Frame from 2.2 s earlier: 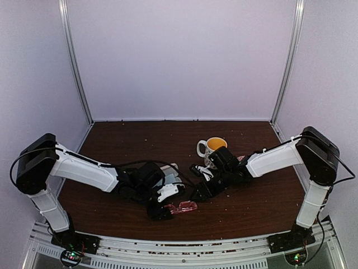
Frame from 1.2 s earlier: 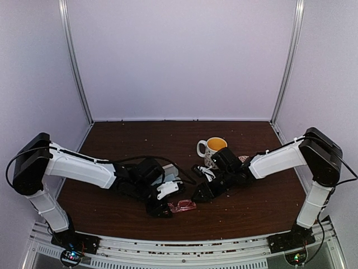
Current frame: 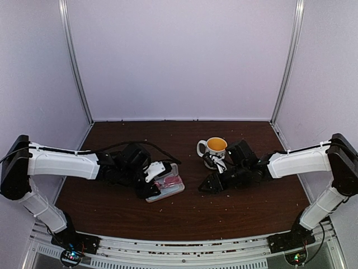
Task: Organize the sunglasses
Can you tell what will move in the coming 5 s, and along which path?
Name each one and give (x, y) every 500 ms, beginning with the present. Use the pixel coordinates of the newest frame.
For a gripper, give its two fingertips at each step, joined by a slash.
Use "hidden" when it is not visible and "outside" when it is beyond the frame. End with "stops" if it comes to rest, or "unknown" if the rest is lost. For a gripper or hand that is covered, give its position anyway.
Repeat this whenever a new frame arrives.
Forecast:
robot's left gripper: (155, 184)/(159, 193) (154, 185)/(157, 194) (155, 187)/(159, 196) (157, 187)/(160, 195) (157, 187)/(160, 195) (156, 187)/(159, 196) (156, 186)/(160, 196) (156, 182)/(160, 193) (152, 166)/(159, 179) (142, 150)/(155, 160) (145, 156)/(159, 164)
robot's right gripper: (199, 189)/(205, 187) (199, 190)/(205, 188) (199, 191)/(205, 188) (199, 192)/(206, 190) (199, 193)/(205, 190) (199, 193)/(205, 191) (198, 193)/(205, 191) (198, 193)/(205, 191) (198, 192)/(205, 190) (188, 186)/(194, 184) (182, 186)/(189, 184)

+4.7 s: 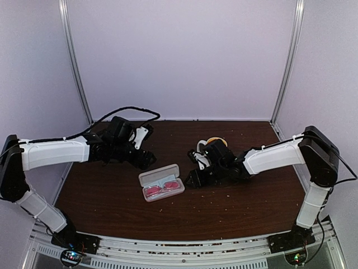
pink sunglasses: (162, 188) (162, 188) (162, 188) (162, 188) (162, 188) (164, 190) (167, 194) (168, 196) (168, 196) hidden hidden
pink glasses case: (162, 183) (162, 183) (162, 183) (162, 183) (162, 183) (162, 186) (165, 191) (166, 194) (167, 195) stops
robot's left gripper: (142, 152)/(156, 161) (146, 157)/(160, 165) (149, 160)/(161, 167) (152, 164)/(162, 169) (154, 171)/(162, 174) (157, 177)/(164, 182) (162, 183)/(170, 189) (166, 186)/(174, 195) (167, 186)/(176, 195) (172, 191)/(180, 201) (171, 192)/(180, 203)

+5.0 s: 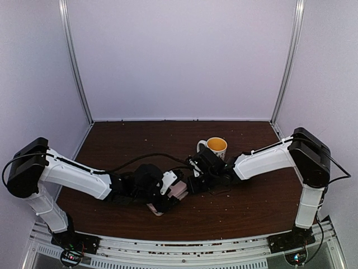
robot's left gripper: (171, 193)/(180, 203) (170, 194)/(178, 204) (168, 195)/(176, 205) (165, 194)/(175, 206) (171, 195)/(179, 205) (173, 197)/(182, 208) (136, 164)/(156, 176) (93, 144)/(116, 146) (77, 139)/(100, 137) (76, 138)/(99, 138) (74, 137)/(97, 138)
robot's right gripper: (187, 189)/(189, 188) (189, 191)/(191, 191) (190, 190)/(194, 191) (194, 185)/(200, 185) (199, 188)/(205, 188) (199, 189)/(206, 189) (220, 169)/(239, 164) (251, 147)/(273, 147) (263, 134)/(284, 138) (271, 136)/(292, 139) (273, 136)/(294, 138)

